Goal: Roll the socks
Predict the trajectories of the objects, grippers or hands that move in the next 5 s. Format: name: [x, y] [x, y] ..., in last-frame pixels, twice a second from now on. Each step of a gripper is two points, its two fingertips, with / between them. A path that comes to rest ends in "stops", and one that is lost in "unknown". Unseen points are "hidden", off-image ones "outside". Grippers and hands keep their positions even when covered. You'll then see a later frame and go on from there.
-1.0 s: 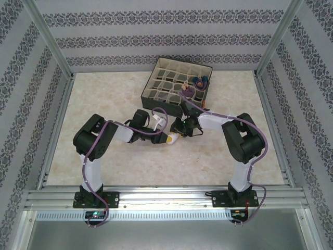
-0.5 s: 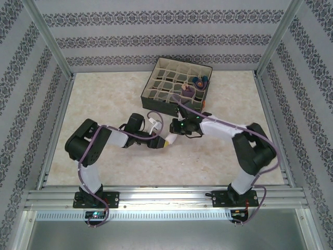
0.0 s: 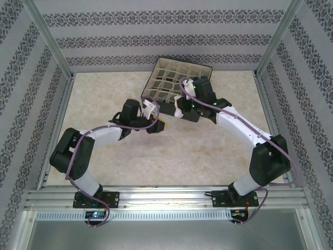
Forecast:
white rolled sock: [178, 107] [178, 86] [178, 83] [178, 76] [178, 81] stops
robot's left gripper: [162, 122]/[166, 125] [167, 97]/[172, 100] [168, 99]/[170, 100] [168, 100]/[170, 100] [168, 100]/[170, 100] [168, 99]/[169, 100] [166, 97]/[169, 98] [159, 90]/[170, 95] [139, 97]/[154, 104] [114, 112]/[132, 118] [92, 125]/[111, 125]
robot's right gripper: [178, 102]/[179, 102] [178, 79]/[179, 79] [178, 76]/[179, 76] [177, 67]/[178, 66] [176, 75]/[177, 74] [176, 81]/[181, 76] [174, 71]/[182, 65] [179, 65]/[189, 59] [193, 83]/[208, 79] [204, 105]/[222, 103] [221, 110]/[239, 113]

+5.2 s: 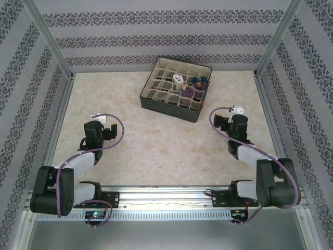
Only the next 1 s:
robot's left gripper: [93, 123]/[112, 124] [100, 117]/[118, 120] [102, 114]/[119, 116]

